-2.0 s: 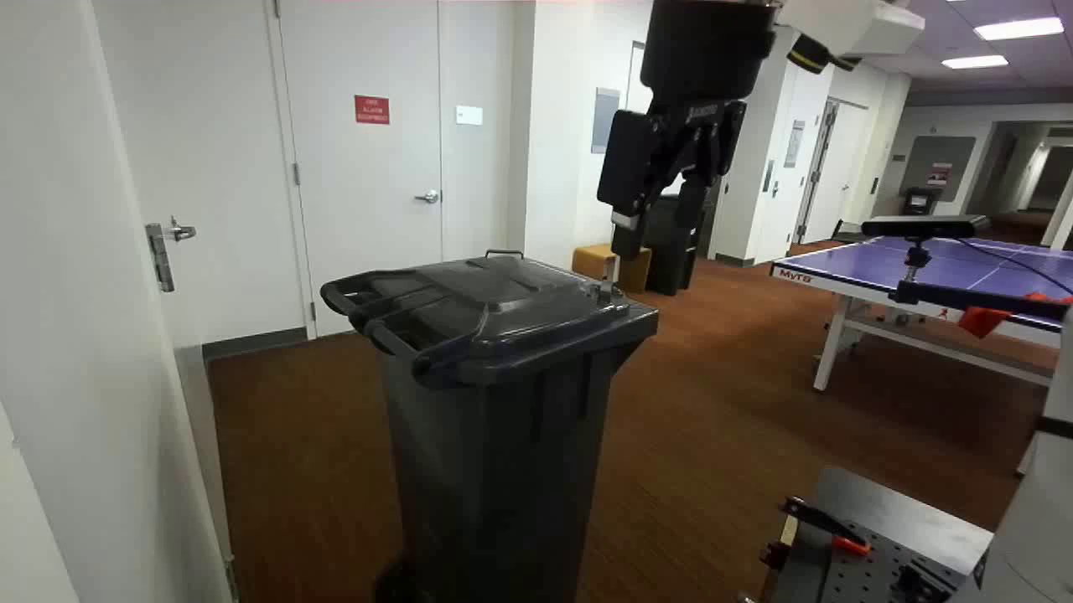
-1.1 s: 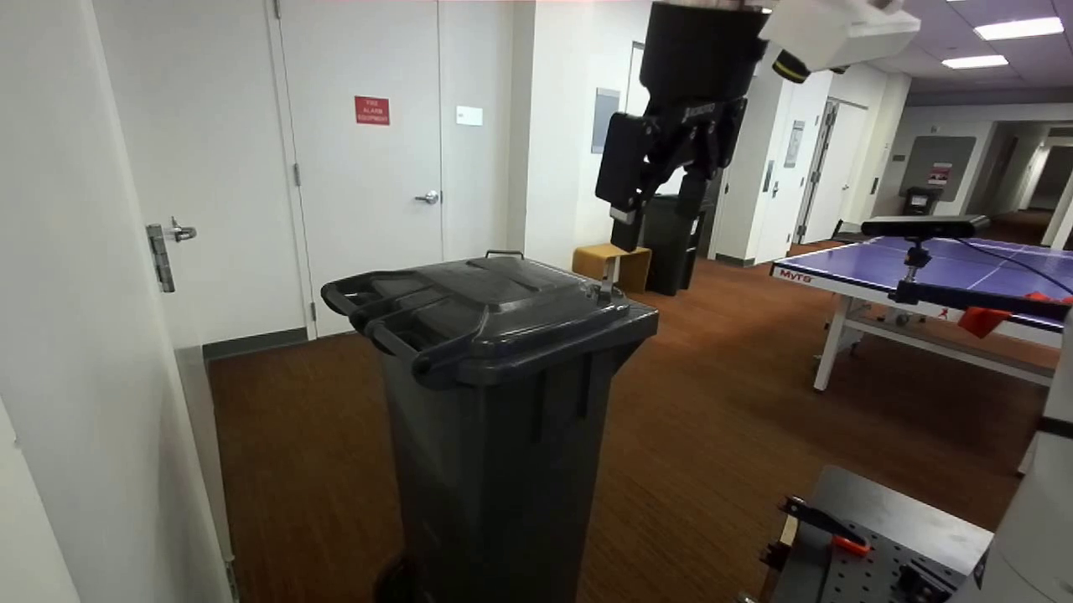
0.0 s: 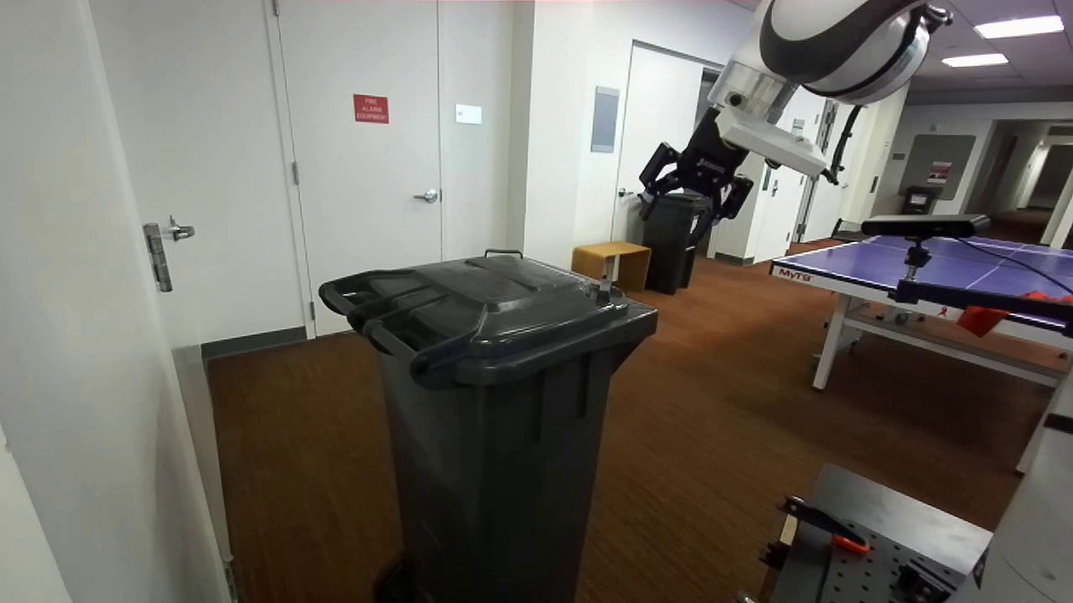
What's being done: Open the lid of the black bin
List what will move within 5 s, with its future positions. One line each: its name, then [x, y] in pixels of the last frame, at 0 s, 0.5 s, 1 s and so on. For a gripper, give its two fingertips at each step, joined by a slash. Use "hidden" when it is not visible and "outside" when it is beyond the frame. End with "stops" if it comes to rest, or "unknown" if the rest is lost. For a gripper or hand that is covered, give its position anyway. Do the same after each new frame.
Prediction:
gripper: [691, 235]/[643, 218] [702, 252]/[654, 236] [704, 268]/[661, 243] [699, 274]/[664, 244] [674, 287]/[643, 257] [666, 295]/[634, 266] [644, 282]/[619, 248] [639, 285]/[614, 250] [634, 288]/[613, 252] [632, 291]/[611, 255] [621, 296]/[606, 257]

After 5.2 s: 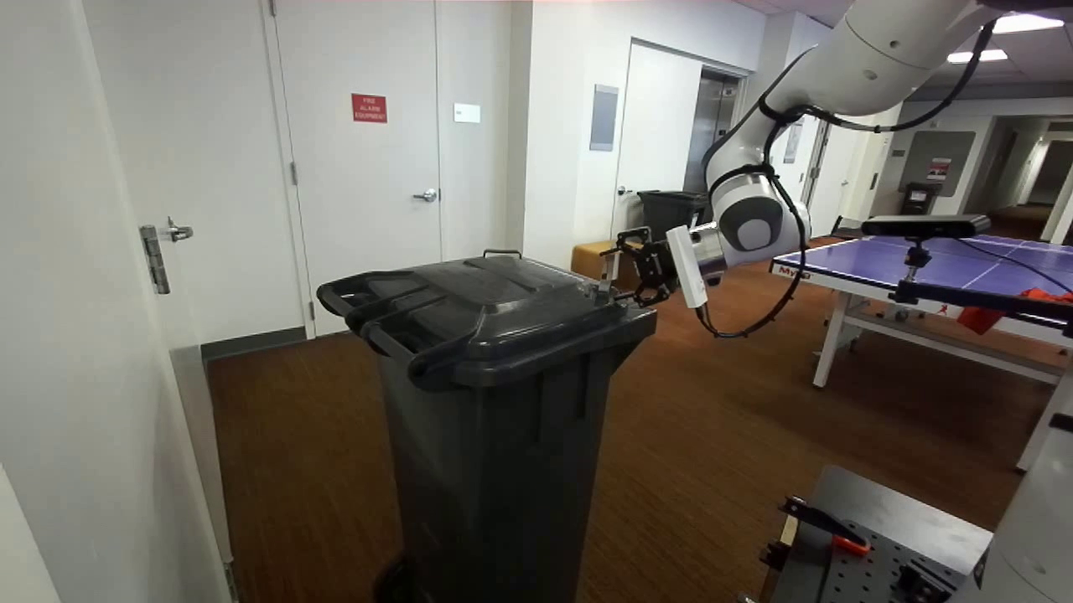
black bin lid: [486, 307] [486, 307] [486, 307] [486, 307] [485, 301] [484, 287] [482, 270] [479, 258] [478, 255] [476, 248] [466, 234]
gripper: [615, 299]/[601, 259] [608, 293]/[598, 252] [599, 290]/[593, 265] [596, 290]/[594, 284] [597, 281]/[595, 276] [597, 248]/[594, 243] [591, 214]/[588, 209] [583, 187]/[579, 182] [582, 183]/[578, 178] [583, 176]/[579, 172] [565, 141]/[560, 137]

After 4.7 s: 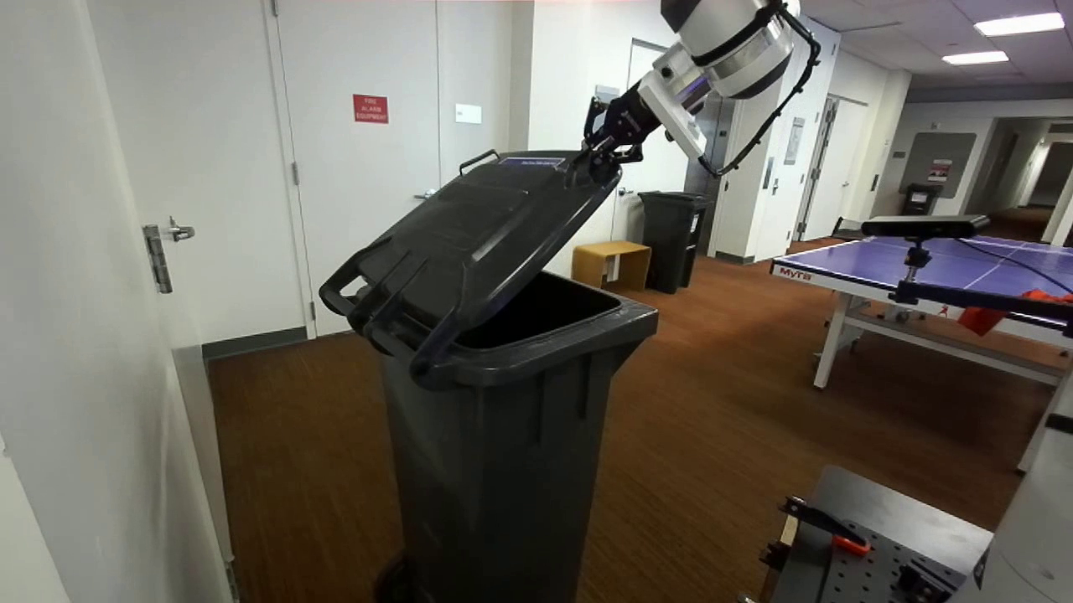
black bin lid: [474, 245] [462, 228] [450, 211] [438, 195] [423, 184] [413, 179] [378, 168] [346, 164] [330, 165] [315, 166] [304, 165]
gripper: [579, 166]/[574, 161] [557, 130]/[552, 126] [527, 92]/[520, 88] [493, 64]/[486, 61] [469, 50]/[461, 47] [455, 43]/[447, 40] [397, 18]/[389, 16] [344, 7]/[335, 7] [318, 4]/[283, 7] [306, 3]/[221, 5] outside

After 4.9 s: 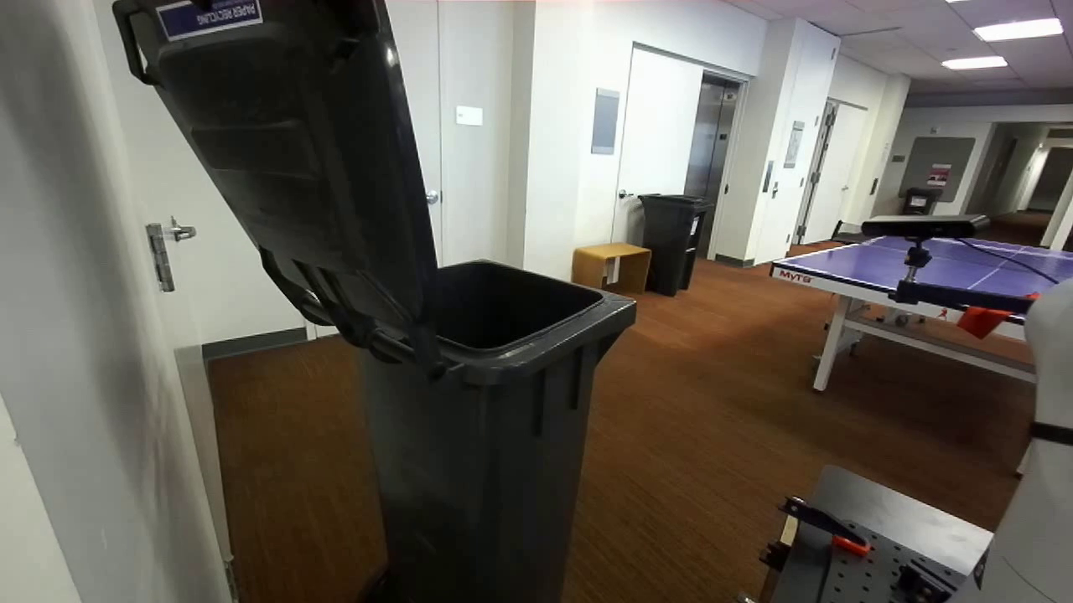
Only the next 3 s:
black bin lid: [302, 166] [315, 163] [329, 160] [337, 159] [319, 162] [299, 167] [257, 178]
gripper: outside outside [320, 0]/[240, 38] outside/[284, 62] outside/[243, 27] outside outside

